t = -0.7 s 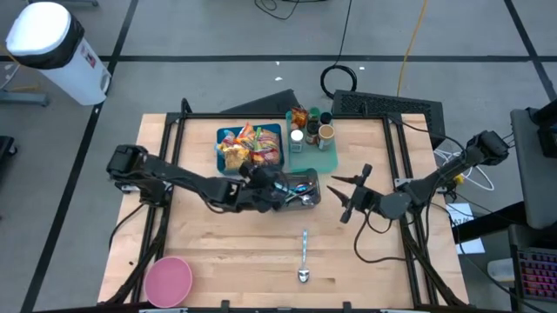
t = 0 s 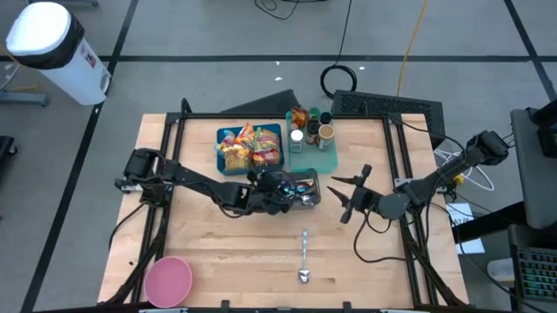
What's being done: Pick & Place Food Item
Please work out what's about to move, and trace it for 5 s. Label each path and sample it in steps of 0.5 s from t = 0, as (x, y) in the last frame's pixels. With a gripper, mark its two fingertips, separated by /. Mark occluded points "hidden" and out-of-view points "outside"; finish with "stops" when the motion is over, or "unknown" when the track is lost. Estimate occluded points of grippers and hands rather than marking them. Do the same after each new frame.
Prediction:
silver spoon: (304, 258) (304, 258) (303, 258) (301, 253) (307, 227) (314, 194) (307, 184) (303, 182) (299, 186) (294, 190) (291, 193)
robot's left gripper: (282, 176)/(287, 181) (283, 179)/(294, 190) (298, 189)/(305, 201) (297, 190)/(303, 203) (298, 188)/(303, 202) (297, 178)/(304, 191) (299, 182)/(301, 186) (277, 175)/(277, 175) (281, 183)/(281, 184) (283, 185)/(285, 188) (275, 179)/(281, 193)
robot's right gripper: (328, 186)/(331, 178) (316, 239)/(313, 228) (304, 253)/(299, 245) (319, 239)/(317, 234) (322, 230)/(322, 229) (326, 189)/(326, 188) (324, 188)/(324, 187) (328, 196)/(331, 187) stops

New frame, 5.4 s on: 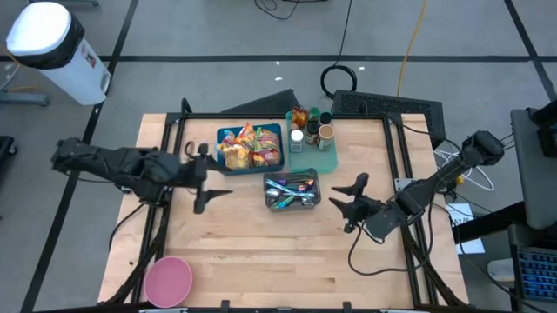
robot's left gripper: (234, 169)/(234, 188) (230, 166)/(231, 182) (222, 156)/(224, 171) stops
robot's right gripper: (330, 197)/(332, 188) (317, 194)/(316, 185) (341, 163)/(342, 154) (350, 163)/(352, 155) (348, 168)/(350, 161) stops

